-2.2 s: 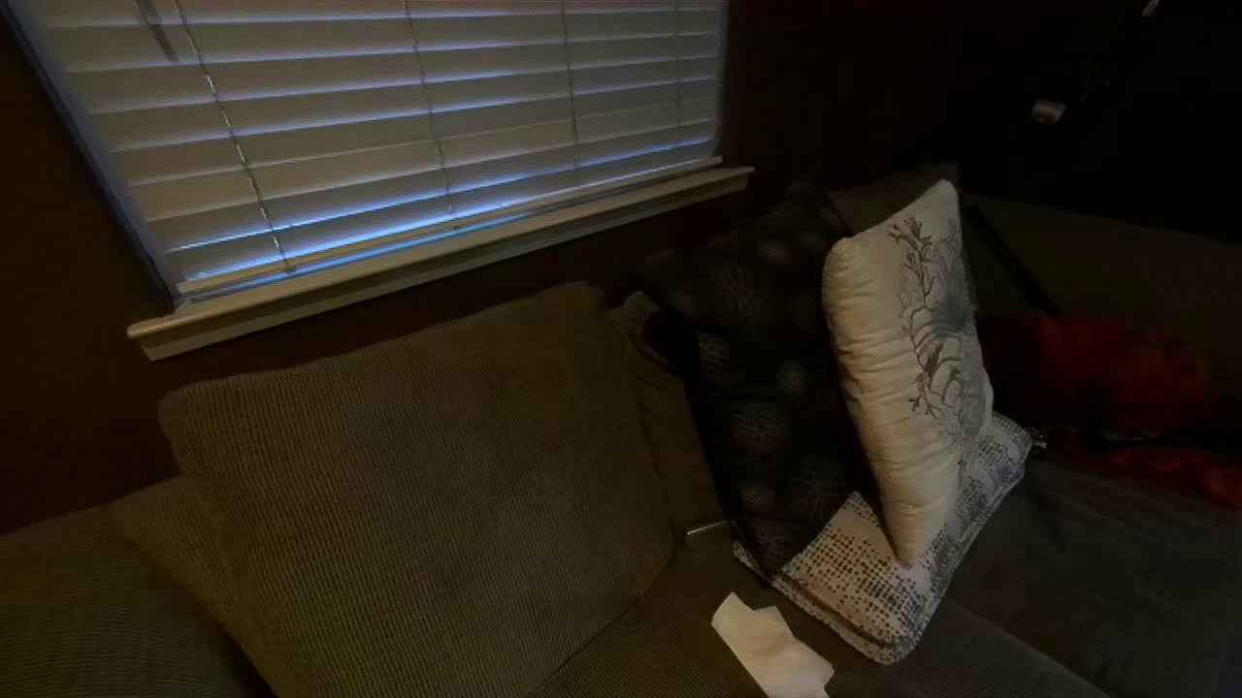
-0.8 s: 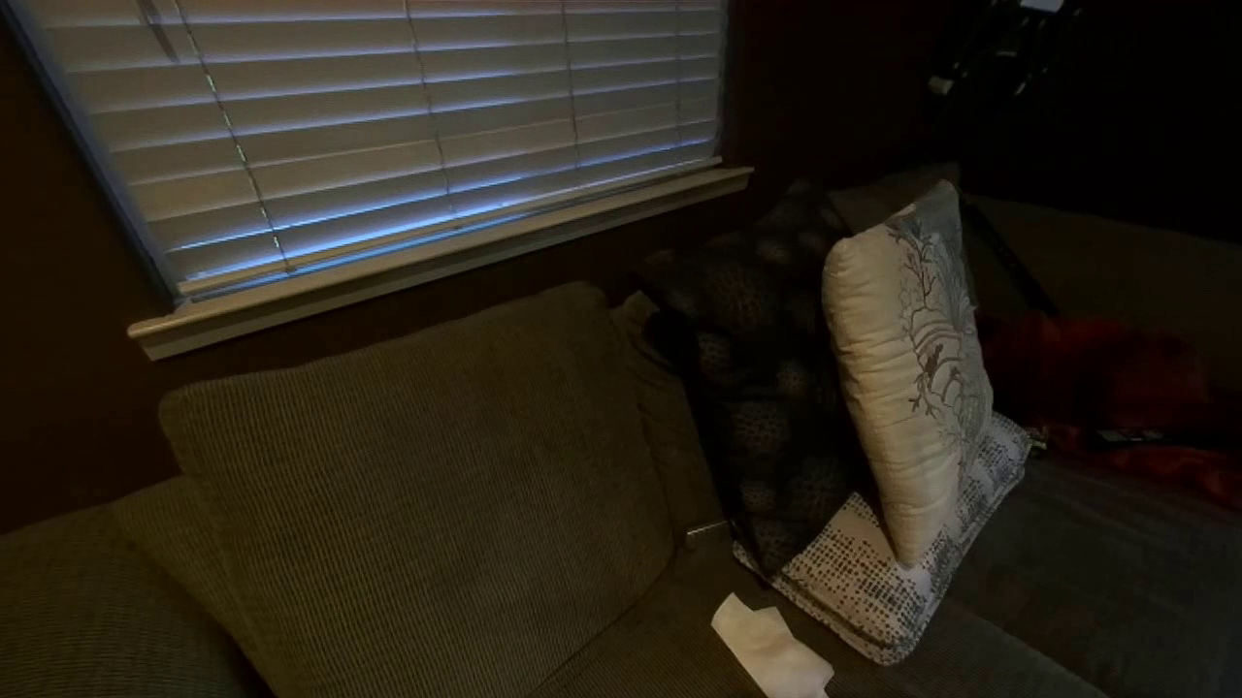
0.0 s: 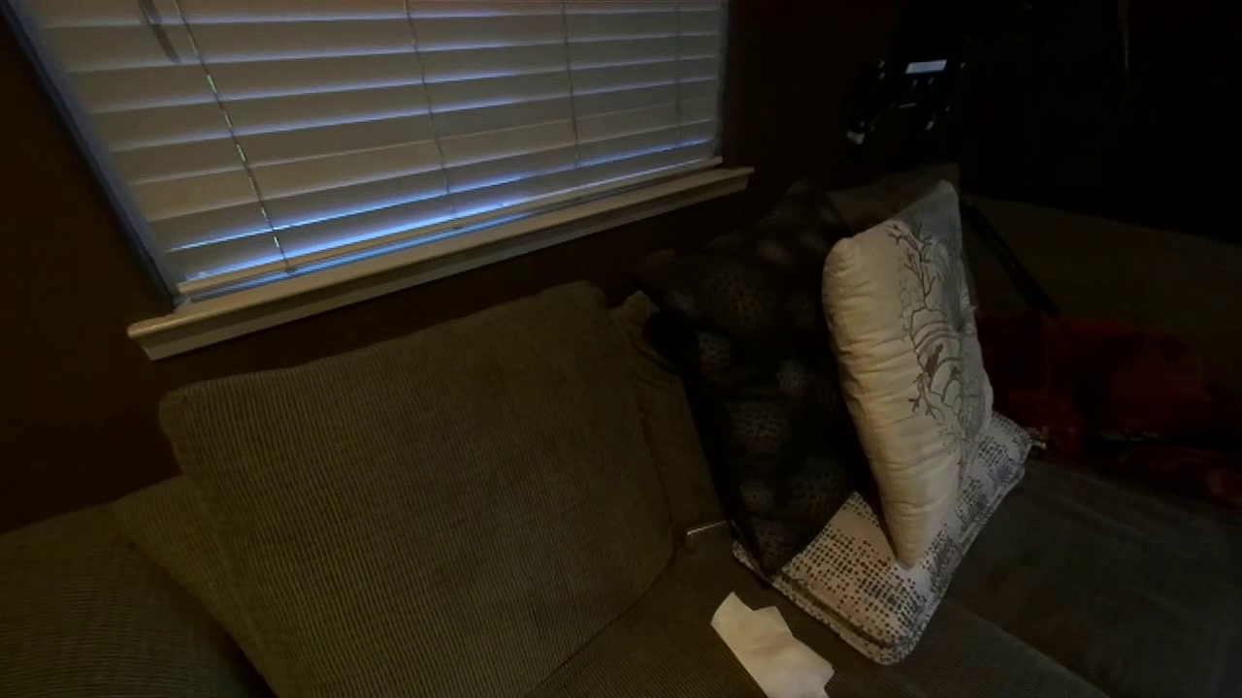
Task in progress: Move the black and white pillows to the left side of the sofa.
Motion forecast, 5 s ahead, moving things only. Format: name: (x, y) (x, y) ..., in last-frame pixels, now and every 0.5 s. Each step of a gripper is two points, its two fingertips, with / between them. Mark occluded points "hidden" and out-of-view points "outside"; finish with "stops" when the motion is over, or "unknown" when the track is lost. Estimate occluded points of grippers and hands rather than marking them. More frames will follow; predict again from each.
gripper: (907, 149)/(856, 161) (908, 148)/(856, 160) (870, 172)/(821, 182) (825, 191)/(776, 198) (799, 212)/(750, 217) (785, 226)/(734, 231) (768, 247)/(735, 251) (742, 239)/(735, 239) (728, 234)/(727, 234) (719, 224)/(718, 224) (712, 221)/(711, 221)

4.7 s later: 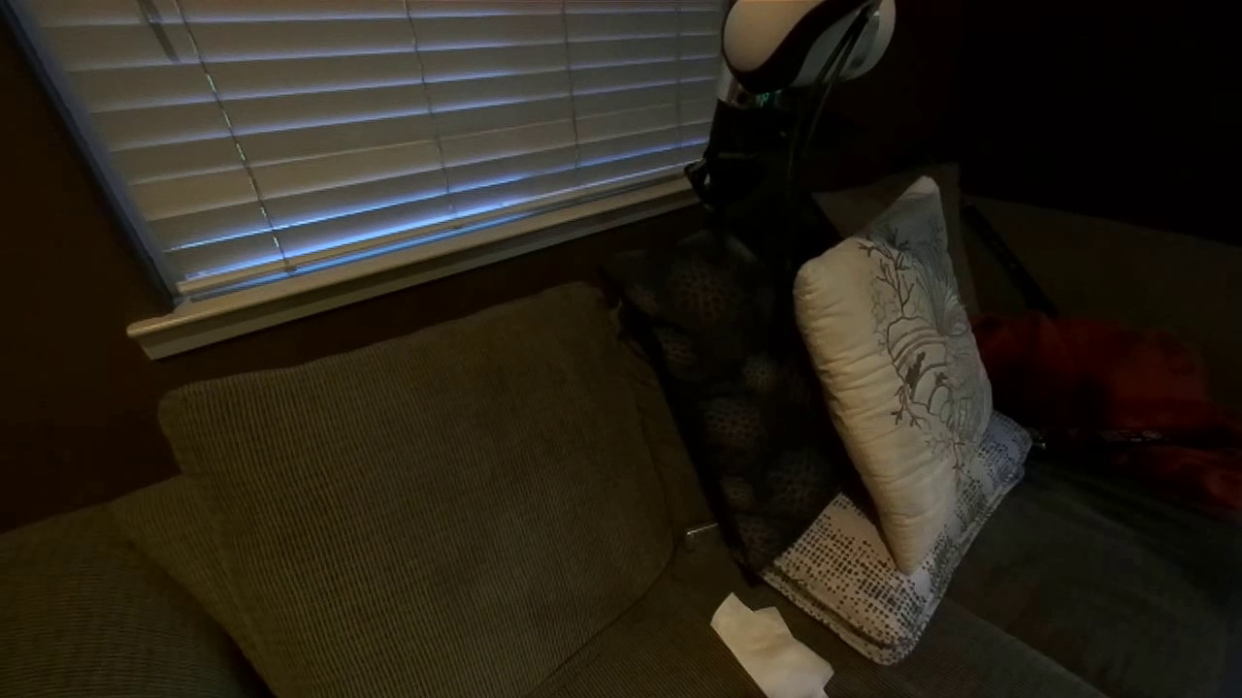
black floral pillow: (759, 364) (755, 361) (745, 351) (724, 338) (693, 341) (684, 354) (682, 370) (654, 378) (615, 370) (570, 374) (533, 399)
white seashell pillow: (898, 368) (897, 370) (897, 370) (894, 375) (887, 384) (881, 389) (878, 394) (871, 404) (860, 420) (848, 440) (831, 458)
gripper: (714, 223)/(713, 223) (715, 214)/(714, 214) (713, 194)/(712, 194) (701, 169)/(699, 169) (670, 165)/(669, 166) (662, 174)/(660, 174) (656, 200)/(654, 200) (631, 211)/(630, 211) (614, 193)/(613, 193) (580, 192)/(579, 192) (544, 204)/(542, 204)

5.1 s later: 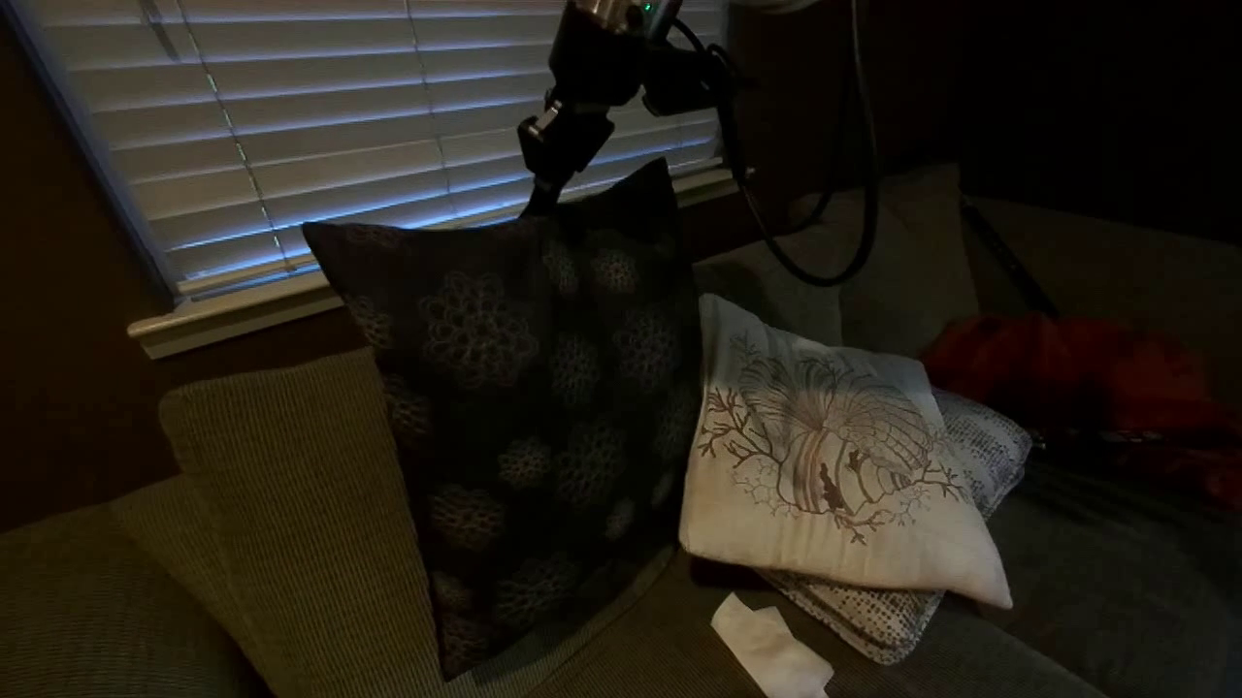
black floral pillow: (530, 403) (532, 412) (540, 459) (530, 487) (502, 496) (470, 501) (449, 510) (457, 524) (473, 563) (481, 593) (478, 591)
gripper: (541, 206)/(540, 207) (543, 222)/(542, 222) (526, 287)/(525, 287) (504, 318)/(502, 319) (476, 316)/(474, 317) (452, 303)/(450, 304) (464, 324)/(462, 324) (470, 351)/(468, 352) (476, 361)/(470, 362) (471, 290)/(432, 297) (551, 265)/(500, 284)

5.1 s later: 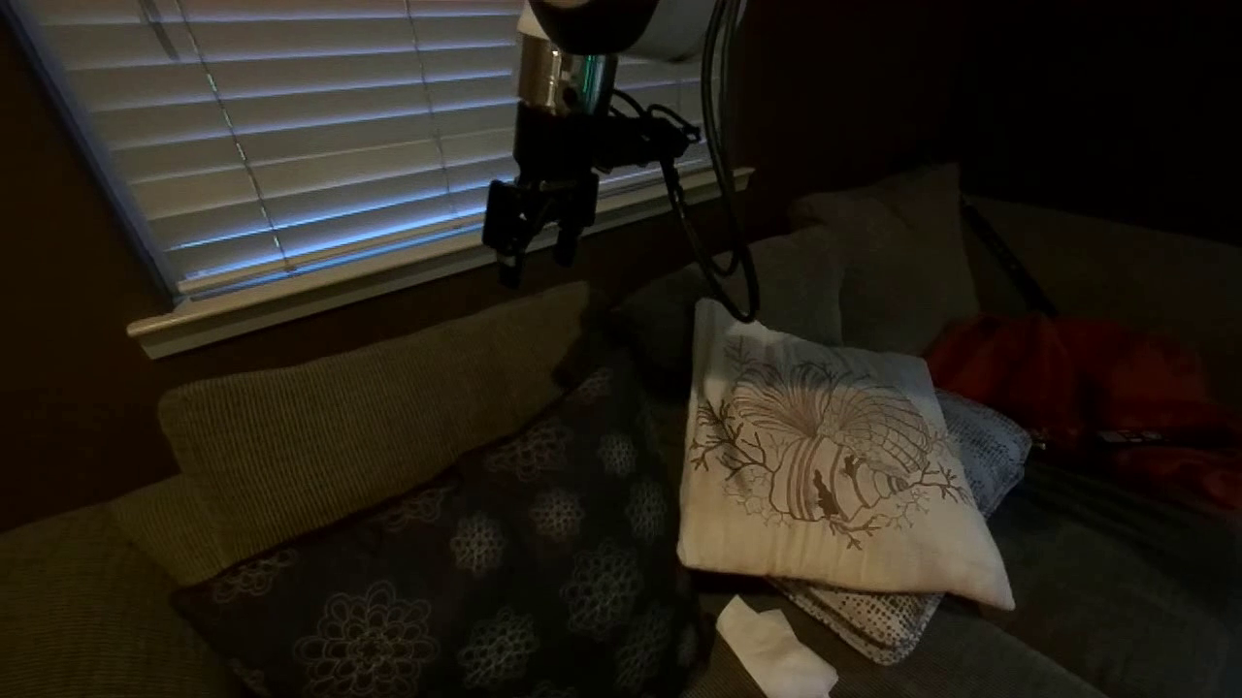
gripper: (564, 263)/(514, 284) (642, 267)/(589, 296) (682, 293)/(626, 322) (697, 288)/(640, 318) (734, 292)/(678, 322) (738, 307)/(685, 337) (733, 330)/(681, 356) (732, 352)/(680, 375) (725, 374)/(694, 386) (705, 387)/(701, 388) (715, 385)/(712, 386)

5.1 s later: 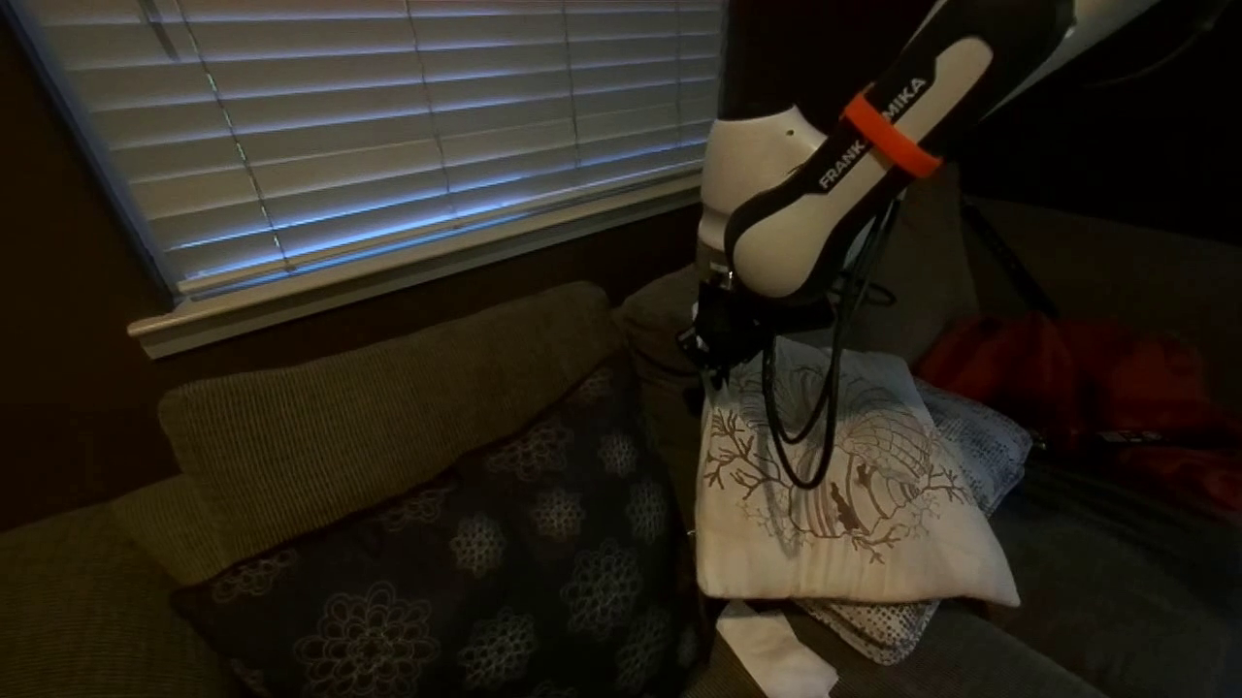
white seashell pillow: (833, 473) (831, 483) (803, 498) (766, 505) (734, 510) (730, 518) (703, 548) (637, 577) (598, 580) (571, 575) (549, 588)
gripper: (720, 383)/(718, 383) (731, 377)/(728, 378) (704, 376)/(700, 377) (667, 357)/(663, 357) (651, 360)/(647, 360) (653, 363)/(650, 363) (618, 397)/(614, 397) (568, 407)/(564, 406) (532, 398)/(528, 397) (527, 387)/(523, 386) (499, 401)/(494, 398)

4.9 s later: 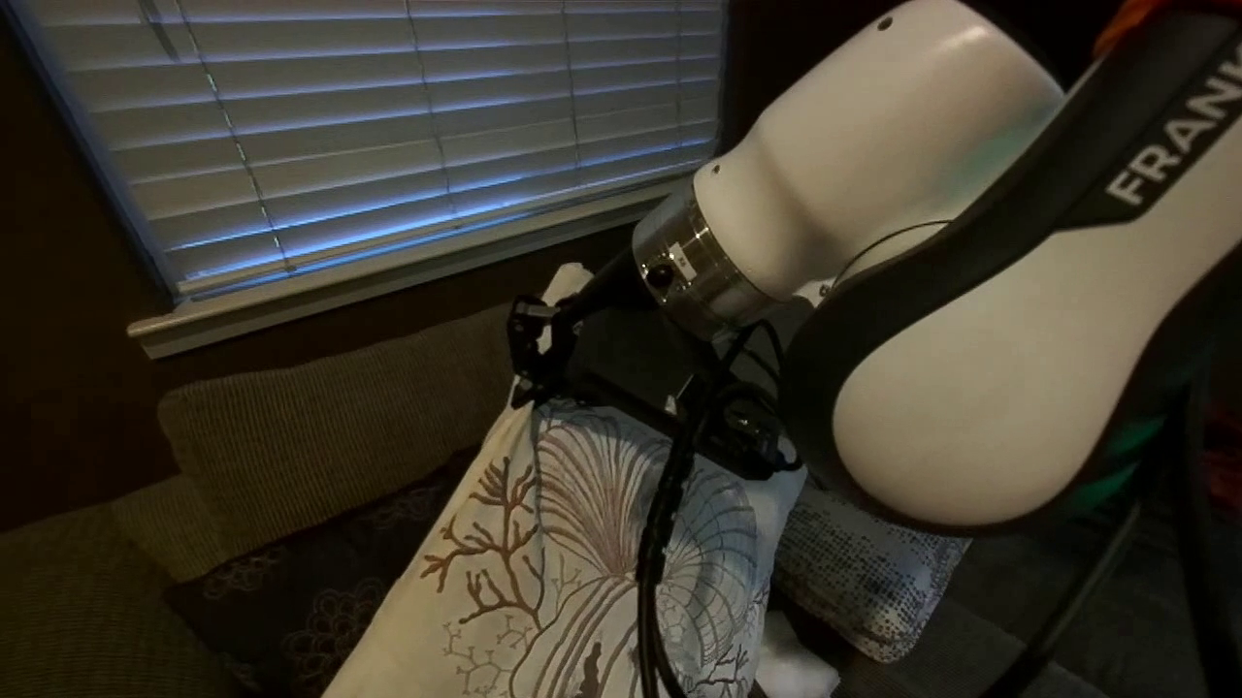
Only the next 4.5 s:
white seashell pillow: (569, 586) (496, 596) (503, 606) (528, 609) (545, 600) (544, 613) (549, 624) (559, 637) (578, 660) (594, 679)
gripper: (518, 403)/(514, 400) (474, 380)/(469, 377) (511, 396)/(508, 392) (536, 414)/(534, 411) (548, 415)/(546, 411) (547, 425)/(545, 421) (555, 451)/(553, 447) (574, 443)/(573, 439) (595, 443)/(588, 414) (608, 446)/(588, 374)

